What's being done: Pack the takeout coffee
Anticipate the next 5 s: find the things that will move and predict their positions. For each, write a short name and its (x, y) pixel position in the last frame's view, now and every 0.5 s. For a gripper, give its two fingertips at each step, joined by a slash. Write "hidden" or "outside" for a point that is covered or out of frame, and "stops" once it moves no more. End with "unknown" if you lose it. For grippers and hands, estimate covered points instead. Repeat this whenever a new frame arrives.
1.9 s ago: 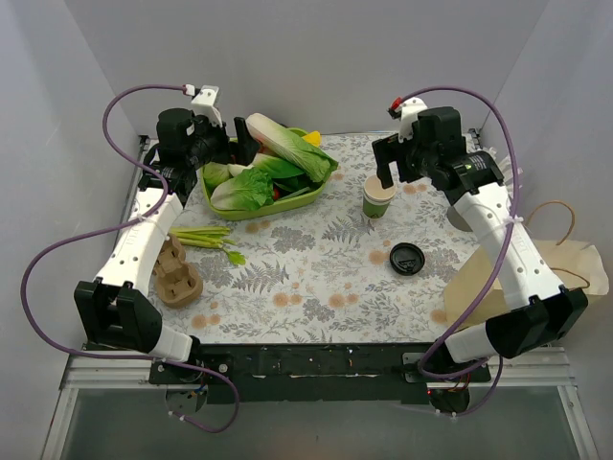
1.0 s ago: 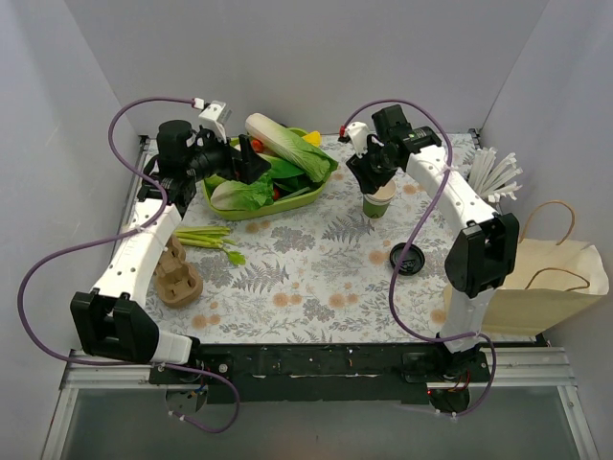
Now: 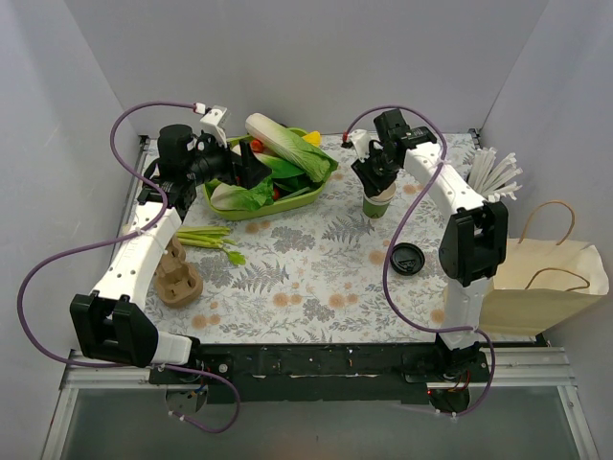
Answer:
green paper cup: (378, 195) (378, 195) (378, 197) (378, 184) (374, 188) (369, 195) (366, 195) (367, 200) (367, 199) (369, 198) (369, 194)
green paper cup: (377, 199) (377, 199) (377, 200) (376, 187) (373, 191) (368, 199) (364, 199) (365, 204) (365, 203) (367, 202) (367, 197)
robot's left gripper: (245, 160)/(271, 169) (245, 160)/(270, 169) (245, 160)/(271, 169) (250, 164)/(274, 172) (255, 167)/(277, 173) (293, 178)/(311, 177) (330, 186)/(347, 179) (340, 194)/(355, 185) (343, 195)/(358, 186) stops
robot's right gripper: (367, 196)/(373, 190) (368, 197)/(371, 195) (370, 196)/(370, 196) (373, 180)/(373, 180) (369, 175)/(369, 175) (367, 192)/(367, 192) stops

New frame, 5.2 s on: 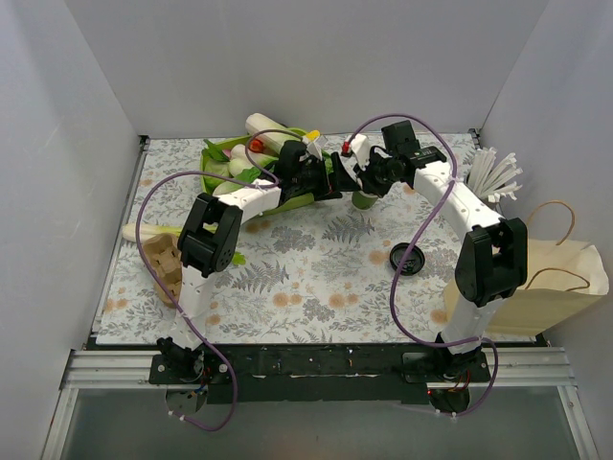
green paper cup: (368, 191) (372, 188) (374, 185) (375, 195) (377, 205) (374, 208) (371, 206) (371, 203) (373, 198) (371, 195) (368, 190)
green paper cup: (366, 194) (371, 191) (374, 188) (375, 198) (376, 209) (372, 212) (369, 210) (369, 207) (371, 201) (370, 197) (366, 190)
robot's left gripper: (342, 196)/(360, 188) (343, 194)/(360, 187) (342, 196)/(360, 189) (331, 198)/(348, 192) (348, 212)/(362, 207) (348, 210)/(361, 200) (350, 210)/(363, 197) (351, 209)/(364, 196) (353, 209)/(364, 192) (350, 216)/(362, 196) (339, 229)/(355, 211)
robot's right gripper: (364, 189)/(364, 189) (364, 187)/(364, 187) (363, 179)/(363, 179) (367, 186)/(367, 186) (369, 195)/(369, 195) (364, 194)/(364, 194) (362, 191)/(362, 191) (360, 187)/(360, 187) (361, 185)/(361, 185) (360, 190)/(360, 190) (350, 187)/(350, 187)

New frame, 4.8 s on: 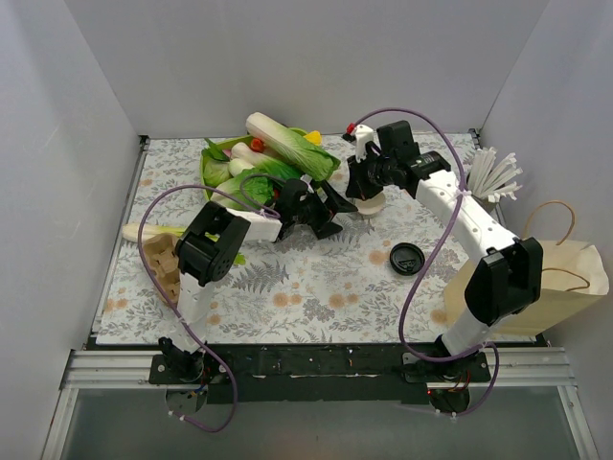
green paper cup: (369, 199) (367, 181) (370, 183) (370, 179) (371, 180) (363, 185) (340, 223) (327, 246) (320, 244) stops
green paper cup: (368, 200) (365, 179) (368, 181) (368, 177) (369, 178) (361, 183) (338, 223) (325, 248) (320, 247) stops
robot's left gripper: (341, 228)/(356, 208) (337, 226)/(354, 212) (328, 211)/(347, 214) (318, 207)/(339, 215) (310, 203)/(333, 214) (298, 197)/(321, 215) (292, 206)/(304, 240) (306, 216)/(306, 251) (317, 220)/(320, 246) (326, 222)/(330, 237) (331, 241)/(334, 249)
robot's right gripper: (348, 193)/(348, 193) (362, 181)/(376, 170) (376, 191)/(386, 175) (376, 183)/(382, 170) (381, 174)/(381, 174) (378, 167)/(378, 167) (356, 218)/(356, 218) (338, 235)/(342, 232) (350, 201)/(365, 195) (354, 227)/(368, 224) (353, 234)/(368, 231)

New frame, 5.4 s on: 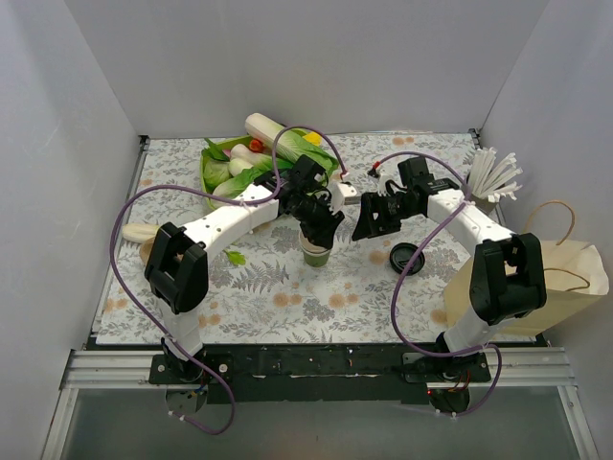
green paper cup: (316, 245) (319, 242) (320, 241) (314, 244) (312, 246) (310, 244) (309, 243) (307, 240) (306, 228) (297, 214) (271, 169)
green paper cup: (316, 248) (319, 245) (320, 244) (315, 248) (313, 250) (311, 248) (310, 247) (308, 246) (305, 247) (301, 249) (300, 249)
robot's left gripper: (330, 243)/(332, 248) (330, 244)/(331, 245) (331, 239)/(332, 241) (326, 236)/(327, 237) (324, 236)/(325, 237) (322, 233)/(323, 234) (323, 232)/(324, 233) (321, 229)/(323, 230) (324, 218)/(325, 219) (311, 208)/(312, 209) (276, 168)/(278, 169)
robot's right gripper: (353, 237)/(368, 235) (340, 242)/(354, 239) (335, 238)/(348, 236) (333, 227)/(345, 228) (331, 221)/(343, 225) (329, 223)/(341, 227) (326, 227)/(337, 232) (323, 227)/(335, 233) (321, 228)/(338, 231) (317, 221)/(331, 219) (324, 253)/(330, 229)

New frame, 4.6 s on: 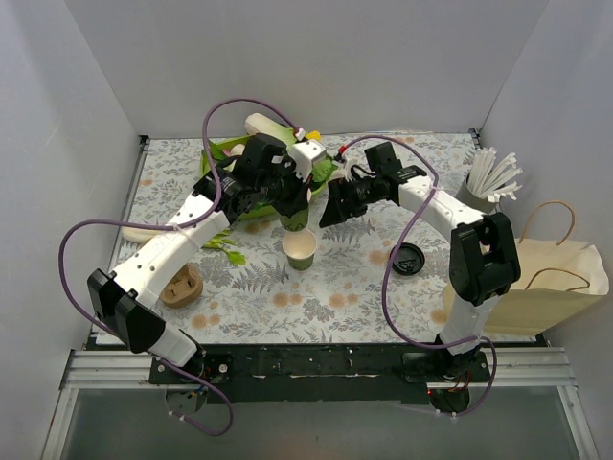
green paper cup: (294, 210) (263, 155) (254, 142) (253, 145) (274, 180) (301, 223) (328, 267) stops
green paper cup: (300, 249) (300, 249) (274, 239) (243, 238) (237, 239) (237, 239) (237, 239) hidden (239, 238) stops
robot's left gripper: (307, 205)/(308, 206) (271, 150)/(273, 151) (263, 126)/(265, 127) (259, 135)/(261, 136) (279, 156)/(281, 158) (320, 243)/(321, 245) (335, 271)/(335, 273) (333, 251)/(336, 271) (300, 194)/(314, 205) stops
robot's right gripper: (319, 224)/(333, 219) (322, 260)/(327, 236) (292, 268)/(296, 252) (252, 262)/(257, 247) (317, 241)/(328, 221) (384, 245)/(397, 231) (395, 258)/(407, 245) (399, 266)/(409, 252) (399, 270)/(406, 259) (398, 268)/(403, 260) (397, 269)/(401, 261)

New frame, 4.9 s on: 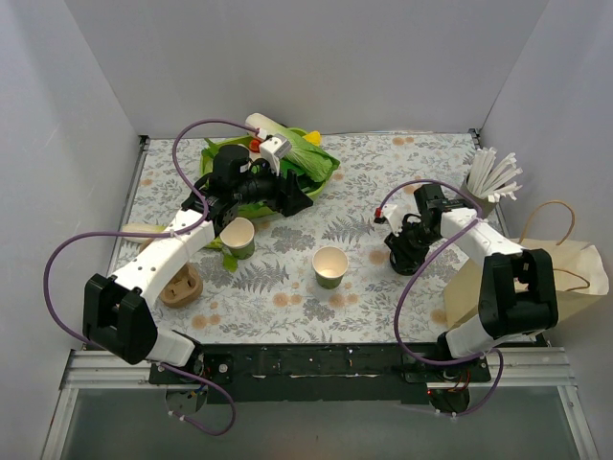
black cup lid: (407, 259) (407, 259) (407, 259) (407, 259) (406, 256) (405, 253) (372, 249) (338, 245) (329, 253) (333, 259) (334, 259)
robot's left gripper: (298, 192)/(312, 201) (298, 193)/(312, 203) (298, 193)/(312, 203) (299, 193)/(313, 203) (299, 194)/(313, 204) (300, 195)/(313, 205) (296, 207)/(307, 222) (288, 213)/(299, 238) (299, 225)/(310, 252) (313, 233)/(321, 258) (318, 235)/(326, 258)
robot's right gripper: (398, 268)/(402, 261) (396, 268)/(401, 261) (395, 267)/(399, 260) (396, 266)/(398, 261) (399, 264)/(399, 264) (401, 252)/(401, 252) (366, 216)/(366, 216) (334, 223)/(334, 223) (332, 247)/(332, 247) stops

